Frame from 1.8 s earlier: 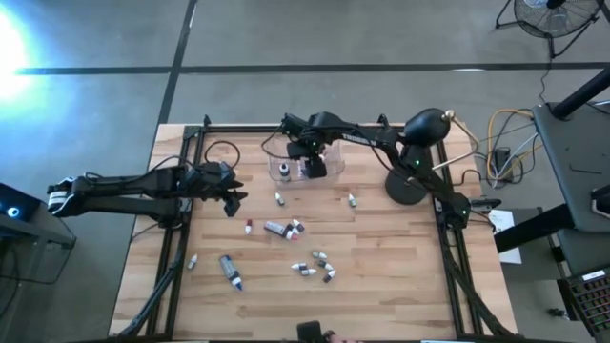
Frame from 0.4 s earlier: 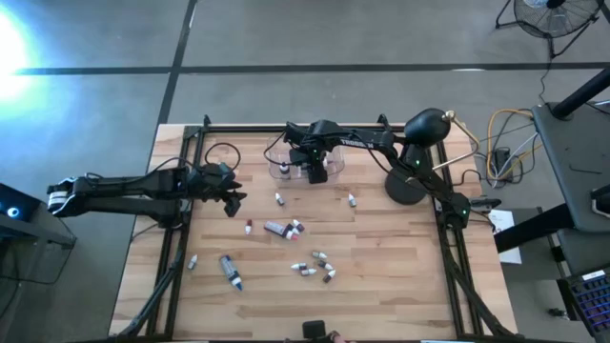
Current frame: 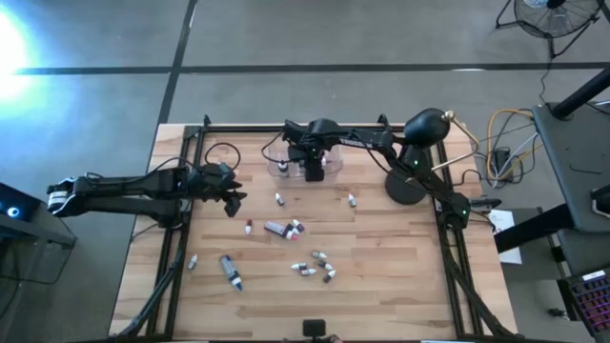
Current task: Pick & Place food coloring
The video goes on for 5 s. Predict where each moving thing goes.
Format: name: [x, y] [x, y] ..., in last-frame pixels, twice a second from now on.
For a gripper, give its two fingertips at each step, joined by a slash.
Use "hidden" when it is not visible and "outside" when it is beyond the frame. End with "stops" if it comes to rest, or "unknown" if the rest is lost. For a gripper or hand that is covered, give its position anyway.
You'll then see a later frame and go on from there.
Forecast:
large black-capped dye bottle: [313, 162] [314, 149] [317, 194] [320, 203] [324, 212] [326, 219] [324, 218] [324, 218] [338, 223] [373, 239] [405, 255]
robot's right gripper: [309, 164]/[309, 159] [309, 151]/[310, 146] [312, 196]/[313, 191] [321, 221]/[325, 212] [342, 226]/[343, 211] [342, 230]/[346, 216] [334, 228]/[338, 216] [334, 227]/[337, 219] [343, 231]/[345, 227] [387, 249]/[393, 246] [415, 263]/[421, 259]

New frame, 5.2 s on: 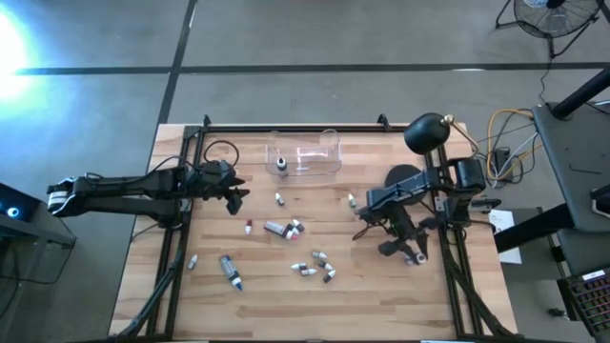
robot's right gripper: [419, 265]/[425, 261] [414, 267]/[422, 262] [407, 263]/[417, 255] [391, 239]/[403, 229] [397, 239]/[415, 238] [400, 259]/[418, 261] [401, 257]/[416, 258] [405, 254]/[416, 255] [404, 255]/[412, 255] [381, 230]/[388, 228] [337, 185]/[342, 181]

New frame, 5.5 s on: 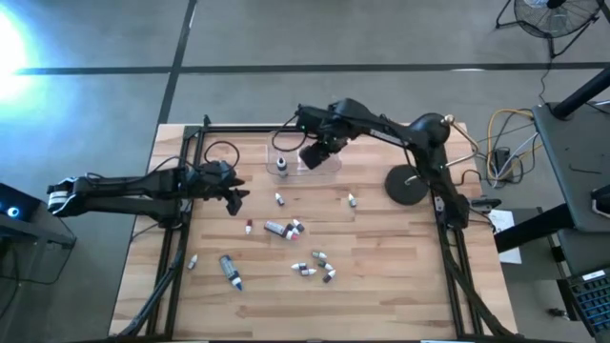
robot's right gripper: [324, 154]/[329, 150] [325, 157]/[330, 154] [323, 166]/[328, 162] [325, 167]/[331, 162] [324, 158]/[335, 149] [318, 205]/[325, 193] [291, 227]/[293, 215] [287, 240]/[289, 227] [284, 243]/[287, 231] [284, 239]/[288, 229] [288, 236]/[290, 231]

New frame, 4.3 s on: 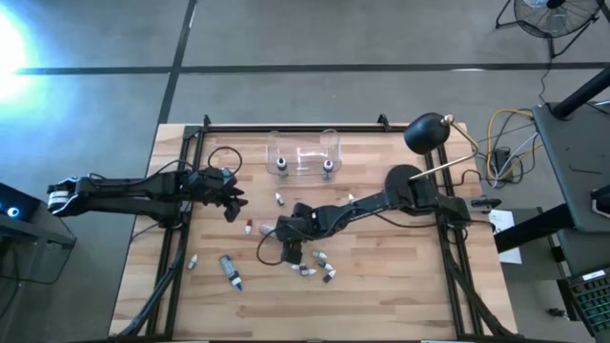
large pink-capped dye bottle: [276, 233] [279, 231] [301, 226] [333, 237] [360, 266] [371, 275] [375, 276] [377, 279] hidden hidden hidden
robot's right gripper: [284, 241]/[287, 230] [283, 238]/[286, 230] [303, 225]/[306, 220] [335, 243]/[340, 240] [366, 278]/[372, 275] [374, 278]/[382, 271] [360, 273]/[372, 262] [358, 261]/[360, 244] [381, 281]/[381, 262] [381, 286]/[381, 266] [376, 288]/[376, 268]

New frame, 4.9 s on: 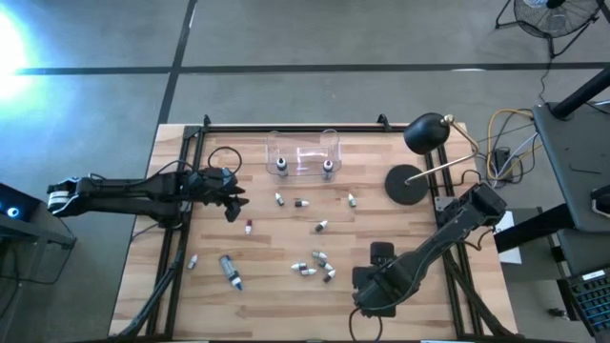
robot's right gripper: [375, 289]/[375, 269] [382, 287]/[382, 270] [383, 284]/[383, 272] [381, 284]/[381, 269] [380, 283]/[380, 273] [366, 257]/[367, 250] [323, 183]/[326, 177] [315, 161]/[320, 158] [321, 149]/[326, 147] [331, 157]/[337, 155] [328, 156]/[335, 154]

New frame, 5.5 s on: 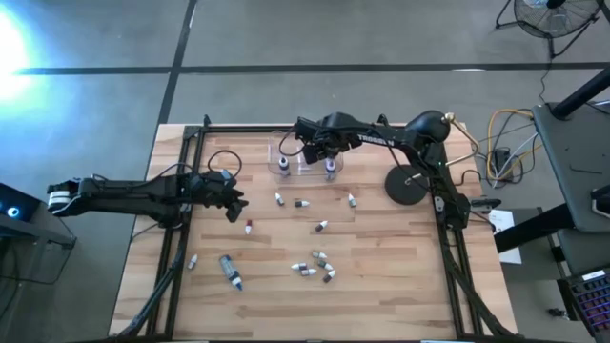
large blue-capped dye bottle: [231, 272] [231, 272] [231, 272] hidden hidden hidden [231, 272] hidden hidden hidden [274, 200]
robot's left gripper: [244, 195]/[249, 202] [248, 198]/[251, 206] [239, 201]/[245, 207] [237, 229]/[245, 232] [230, 280]/[241, 280] [233, 284]/[244, 284] [241, 279]/[243, 290] [237, 273]/[231, 282] [241, 277]/[236, 285] [250, 266]/[249, 272] [283, 170]/[287, 175]
robot's right gripper: [327, 152]/[336, 149] [306, 146]/[315, 138] [309, 191]/[316, 182] [324, 209]/[330, 200] [324, 218]/[330, 209] [323, 215]/[328, 205] [325, 216]/[328, 206] [326, 210]/[329, 200] [325, 203]/[329, 193] [332, 177]/[339, 168] [376, 143]/[383, 138]

